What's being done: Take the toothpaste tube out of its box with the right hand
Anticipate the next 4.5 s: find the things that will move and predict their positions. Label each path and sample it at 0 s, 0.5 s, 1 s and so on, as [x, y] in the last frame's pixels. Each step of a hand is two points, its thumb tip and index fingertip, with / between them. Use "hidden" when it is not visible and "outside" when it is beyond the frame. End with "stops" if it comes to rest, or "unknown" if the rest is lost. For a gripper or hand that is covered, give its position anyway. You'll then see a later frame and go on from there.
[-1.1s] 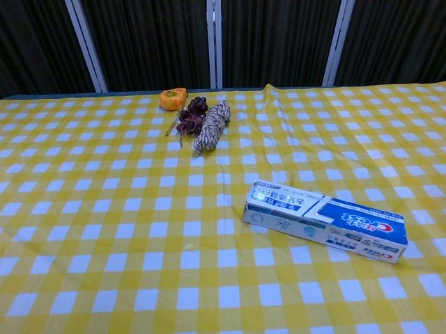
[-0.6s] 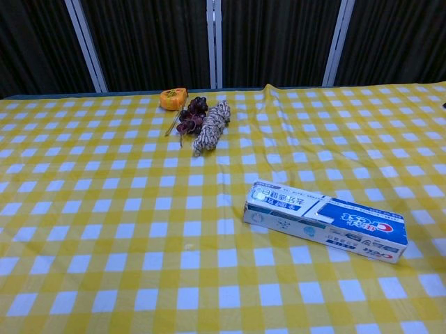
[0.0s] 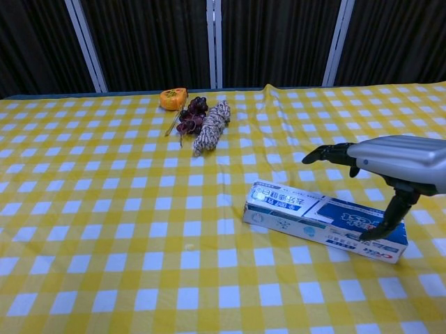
blue and white toothpaste box: [325, 222] [324, 221] [325, 210] [339, 153] [362, 68] [368, 38] [392, 28] [398, 75] [350, 191] [332, 233]
blue toothpaste tube with white cap: hidden hidden hidden hidden hidden [293, 129] [311, 146] [331, 171] stops
five-fingered robot hand: [361, 238]/[303, 162] [335, 235]/[292, 172] [327, 221]/[296, 177] [347, 167]/[304, 124] [385, 79]/[322, 57] [391, 44]/[331, 44] [417, 26]/[356, 21] [420, 73]/[364, 53] [380, 186]/[308, 138] [416, 157]/[338, 102]

